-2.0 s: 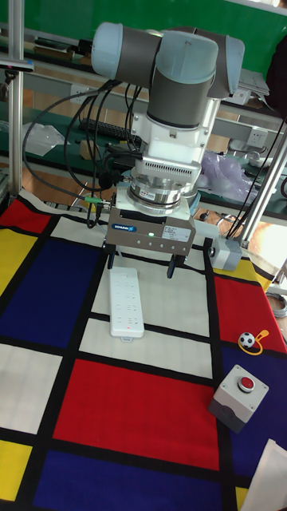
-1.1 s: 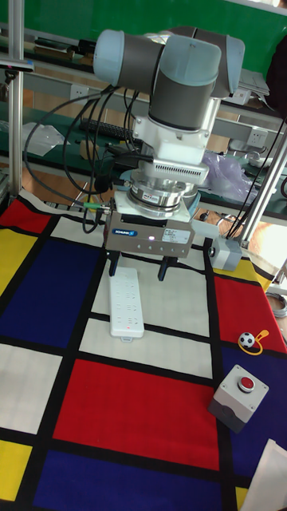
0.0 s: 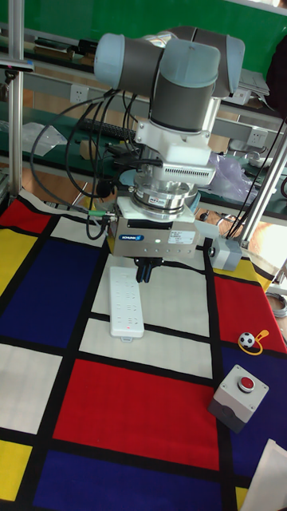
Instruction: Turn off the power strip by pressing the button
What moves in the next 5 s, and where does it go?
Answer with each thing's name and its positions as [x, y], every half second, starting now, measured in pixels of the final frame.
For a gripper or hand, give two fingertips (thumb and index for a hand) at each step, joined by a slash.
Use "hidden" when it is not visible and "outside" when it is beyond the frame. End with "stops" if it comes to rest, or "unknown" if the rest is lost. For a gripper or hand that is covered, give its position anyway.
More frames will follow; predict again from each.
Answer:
black two-finger gripper: [139, 282]/[146, 282] [140, 284]/[147, 284] [142, 285]/[149, 285] [147, 285]/[154, 285] [157, 284]/[165, 283] [168, 282]/[175, 282] [168, 283]/[175, 283] [165, 284]/[173, 284] [160, 285]/[168, 284] [159, 286]/[167, 286] [158, 288]/[166, 288]

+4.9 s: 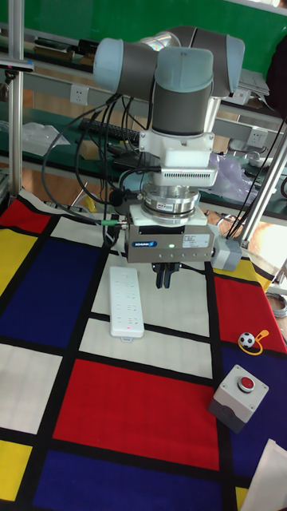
black two-finger gripper: [159, 287]/[166, 287] [157, 288]/[165, 288] [157, 290]/[164, 290] [157, 293]/[164, 293] [156, 293]/[163, 293] [153, 289]/[160, 288] [150, 284]/[157, 283] [148, 279]/[154, 278] [148, 275]/[153, 275] [149, 272]/[154, 271] [144, 268]/[149, 267]

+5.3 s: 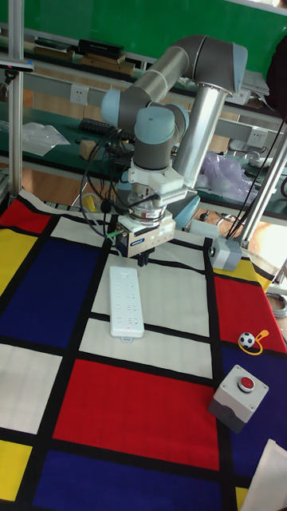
black two-finger gripper: [141, 266]/[145, 265] [139, 266]/[143, 265] [136, 267]/[140, 265] [138, 267]/[141, 265] [130, 265]/[131, 262] [125, 266]/[126, 263] [120, 269]/[123, 266] [120, 269]/[122, 267] [122, 269]/[124, 266] [124, 268]/[126, 266] [125, 270]/[127, 267]

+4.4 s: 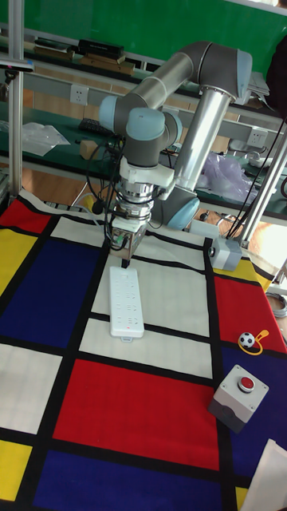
black two-finger gripper: [124, 268]/[126, 265] [125, 270]/[127, 267] [126, 271]/[127, 269] [125, 272]/[127, 269] [124, 272]/[126, 269] [123, 273]/[125, 270] [123, 274]/[127, 271] [119, 275]/[124, 273] [113, 277]/[119, 276] [107, 278]/[113, 278] [109, 279]/[116, 279]

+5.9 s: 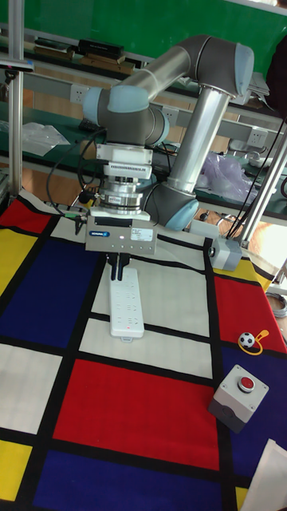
black two-finger gripper: [113, 280]/[120, 280] [113, 281]/[119, 282] [112, 283]/[119, 283] [111, 285]/[117, 285] [104, 286]/[110, 287] [97, 288]/[103, 289] [91, 290]/[97, 291] [93, 293]/[99, 294] [95, 295]/[101, 297] [96, 298]/[103, 299] [97, 299]/[103, 301]
human hand with wristwatch: outside outside outside outside outside outside [100, 285]/[85, 285] [100, 287]/[84, 286] [100, 288]/[84, 287] [102, 291]/[87, 287] [109, 294]/[94, 287]

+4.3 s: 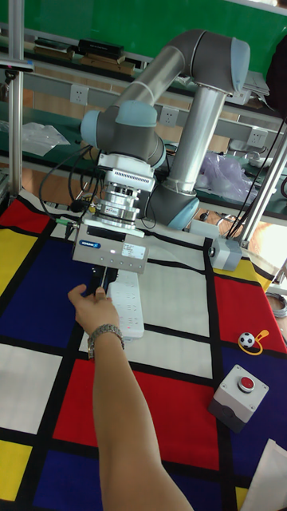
black two-finger gripper: [96, 297]/[103, 299] [97, 299]/[103, 300] [98, 300]/[104, 301] [100, 301]/[107, 301] [104, 301]/[111, 302] [101, 302]/[108, 303] [104, 296]/[111, 296] [108, 287]/[114, 288] [115, 277]/[122, 277] [122, 270]/[128, 269] [126, 271]/[131, 270]
human hand with wristwatch: [100, 289]/[84, 287] [106, 293]/[91, 287] [111, 293]/[94, 289] [110, 294]/[97, 291] [109, 296]/[100, 293] [106, 297]/[98, 294] [111, 317]/[104, 312] [118, 342]/[112, 333] [147, 409]/[139, 390] [173, 465]/[163, 437] outside

